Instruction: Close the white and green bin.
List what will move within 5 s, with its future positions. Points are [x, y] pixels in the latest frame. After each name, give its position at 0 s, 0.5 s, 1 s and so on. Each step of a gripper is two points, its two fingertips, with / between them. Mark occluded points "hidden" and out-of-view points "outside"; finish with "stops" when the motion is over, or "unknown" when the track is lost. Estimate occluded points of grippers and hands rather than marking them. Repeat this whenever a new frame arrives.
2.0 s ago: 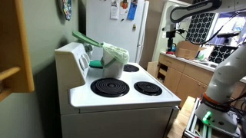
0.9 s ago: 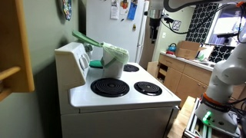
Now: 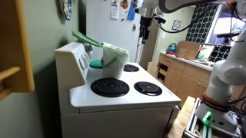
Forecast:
green bin lid: [87, 39] [87, 39] [87, 39] [87, 39] [87, 39] [87, 39] [87, 39] [87, 39] [88, 39] [89, 38] [92, 35]
gripper: [141, 37]/[143, 43] [124, 31]/[126, 40] [110, 36]/[113, 45] [107, 33]/[108, 44] [100, 36]/[100, 47] [99, 35]/[99, 47] [96, 35]/[93, 47] [95, 36]/[91, 46] [96, 36]/[90, 45] [94, 40]/[92, 43] [94, 38]/[93, 39]

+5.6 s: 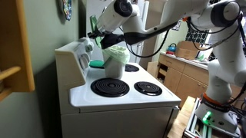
green bin lid: [96, 31] [96, 31] [97, 30] [100, 30] [102, 30] [102, 30] hidden hidden [103, 30] [104, 30] [110, 39]
gripper: [94, 36]/[93, 37] [94, 37]/[93, 37] [94, 34]/[92, 35] [95, 34]/[93, 34] [97, 35]/[96, 34] [98, 36]/[94, 35] [101, 37]/[89, 33] [106, 31]/[93, 25] [111, 27]/[99, 20] [117, 27]/[106, 19] [122, 31]/[111, 24]

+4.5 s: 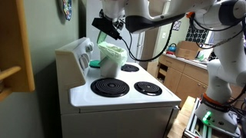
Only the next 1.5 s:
green bin lid: [103, 30] [110, 38] [114, 48] [114, 49]
gripper: [117, 27]/[105, 19] [122, 30]/[111, 23] [125, 35]/[114, 29] [124, 32]/[113, 25]

